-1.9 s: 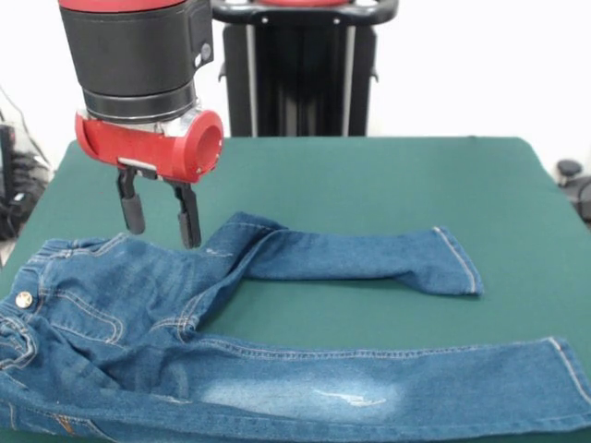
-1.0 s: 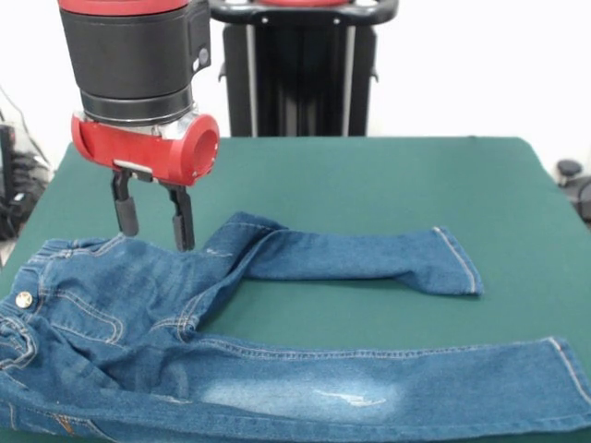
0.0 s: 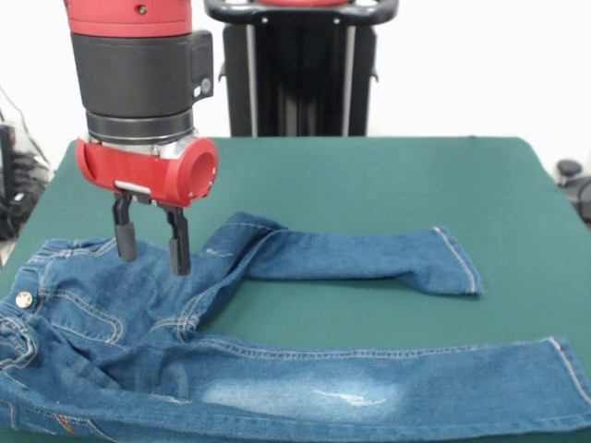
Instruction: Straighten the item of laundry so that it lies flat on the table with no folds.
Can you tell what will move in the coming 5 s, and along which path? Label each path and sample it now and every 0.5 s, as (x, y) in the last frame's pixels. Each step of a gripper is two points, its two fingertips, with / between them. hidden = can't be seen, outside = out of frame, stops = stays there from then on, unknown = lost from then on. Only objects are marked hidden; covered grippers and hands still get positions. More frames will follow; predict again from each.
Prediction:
gripper: (175, 275)/(138, 264) (160, 271)/(126, 259) (142, 274)/(109, 262) (127, 291)/(92, 279) (143, 303)/(112, 291) (156, 317)/(128, 306) (175, 328)/(150, 317) (175, 327)/(149, 317) (174, 317)/(147, 307) (161, 305)/(134, 297) (163, 305)/(134, 297)

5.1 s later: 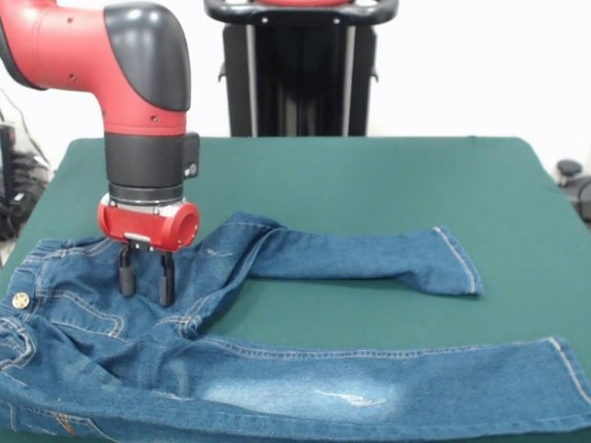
gripper: (162, 305)/(134, 297) (162, 303)/(133, 297) (153, 301)/(125, 295) (134, 294)/(108, 289) (127, 289)/(102, 284) (127, 288)/(102, 283) (128, 281)/(104, 276) (129, 250)/(106, 245) (145, 232)/(122, 227) (180, 239)/(156, 234) (205, 230)/(179, 225)

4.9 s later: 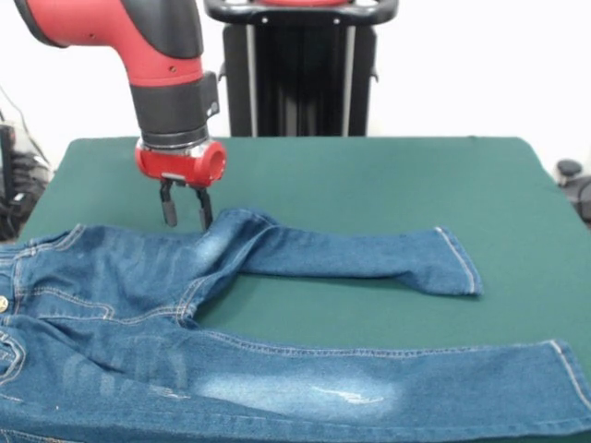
gripper: (203, 233)/(177, 228) (206, 217)/(179, 211) (213, 212)/(185, 206) (242, 216)/(212, 211) (263, 216)/(232, 210) (266, 217)/(234, 207) (235, 228)/(205, 216) (229, 232)/(201, 218) (241, 240)/(213, 225) (261, 244)/(232, 228) (271, 246)/(242, 230)

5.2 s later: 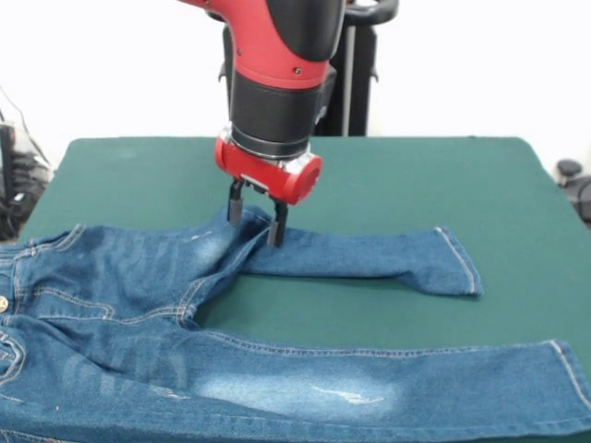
gripper: (270, 246)/(241, 230) (260, 250)/(233, 233) (279, 254)/(251, 238) (296, 256)/(267, 239) (267, 258)/(241, 239) (255, 253)/(229, 234) (253, 249)/(227, 230) (253, 251)/(228, 231) (255, 263)/(230, 243) (258, 277)/(234, 256) (258, 278)/(234, 258)

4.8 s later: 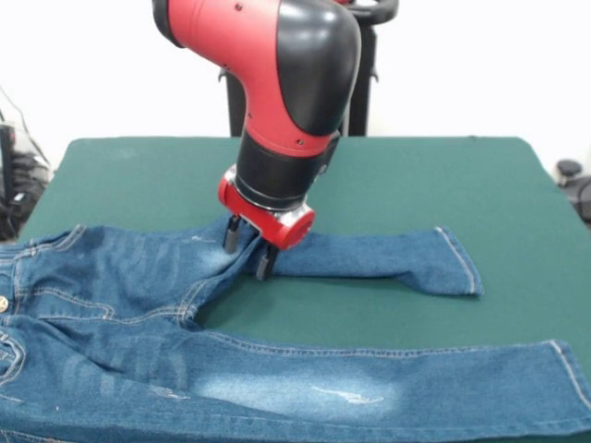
gripper: (258, 278)/(234, 257) (259, 279)/(235, 258) (252, 280)/(234, 264) (242, 273)/(242, 273) (242, 273)/(242, 273) (252, 283)/(252, 283) (258, 289)/(258, 289) (272, 302)/(272, 302) (282, 313)/(282, 313) (282, 318)/(282, 318) (281, 319)/(281, 319)

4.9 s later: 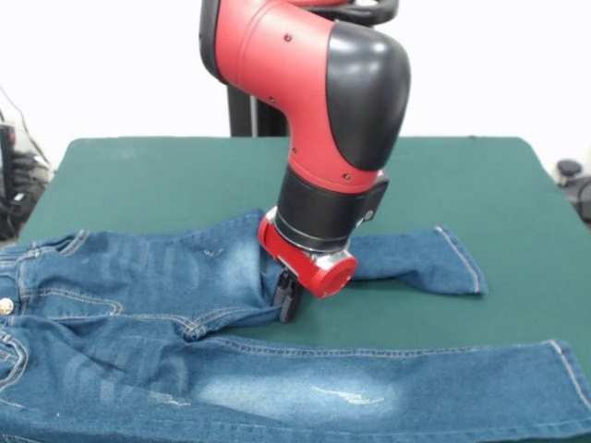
gripper: (281, 319)/(281, 319) (281, 320)/(281, 320) (301, 336)/(277, 312) (304, 337)/(280, 313) (320, 326)/(294, 303) (365, 278)/(334, 256) (389, 247)/(355, 227) (390, 246)/(357, 225) (387, 246)/(356, 224) (359, 243)/(330, 222) (331, 248)/(304, 227)

